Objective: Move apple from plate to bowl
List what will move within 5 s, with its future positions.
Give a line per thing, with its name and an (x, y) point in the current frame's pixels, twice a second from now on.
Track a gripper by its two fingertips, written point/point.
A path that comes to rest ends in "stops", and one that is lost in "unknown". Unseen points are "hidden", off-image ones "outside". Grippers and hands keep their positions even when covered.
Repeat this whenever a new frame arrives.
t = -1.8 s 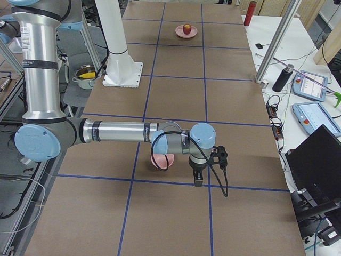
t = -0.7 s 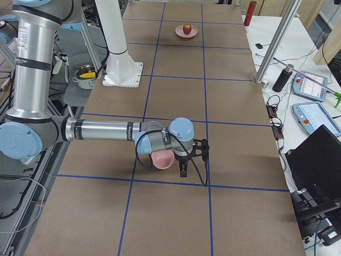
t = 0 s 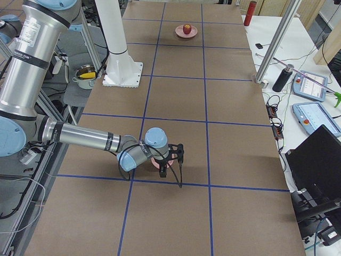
pink bowl: (163, 159) (163, 158) (163, 155) (177, 135) (195, 111) (199, 88) (192, 75) (189, 75) (187, 74) stops
robot's right gripper: (165, 158)/(164, 174) (162, 164)/(162, 172) (162, 164)/(162, 164) (176, 154)/(176, 155) (198, 124)/(198, 124) (198, 92)/(197, 93) (185, 79)/(185, 79) (182, 78)/(182, 79) (183, 77)/(182, 80) (191, 69)/(188, 79) (206, 75)/(204, 86)

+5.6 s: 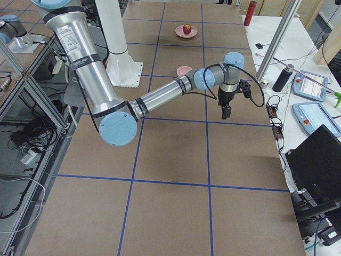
red apple: (187, 29) (187, 29) (187, 29) (187, 29) (187, 29) (187, 29) (187, 29) (191, 31) (196, 35) (191, 49) (187, 63)
robot's left gripper: outside/(195, 0) (197, 6)/(195, 9) (194, 18)/(191, 22) (191, 24)/(189, 29) (188, 28)/(186, 33) (187, 30)/(184, 35) (187, 31)/(185, 35) (191, 32)/(189, 35) (196, 36)/(195, 41) (189, 50)/(189, 55) (184, 66)/(184, 72)
robot's right gripper: (220, 105)/(223, 118) (208, 145)/(215, 161) (195, 159)/(201, 177) (193, 161)/(199, 179) stops

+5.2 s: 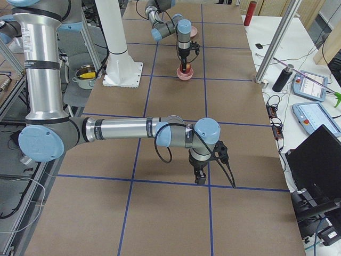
robot's left gripper: (183, 67)/(183, 73) (183, 69)/(183, 75) (184, 70)/(184, 77) (184, 68)/(184, 75) (187, 50)/(186, 56) (196, 19)/(193, 24) (199, 1)/(197, 6) outside/(194, 2) outside/(193, 1) outside outside

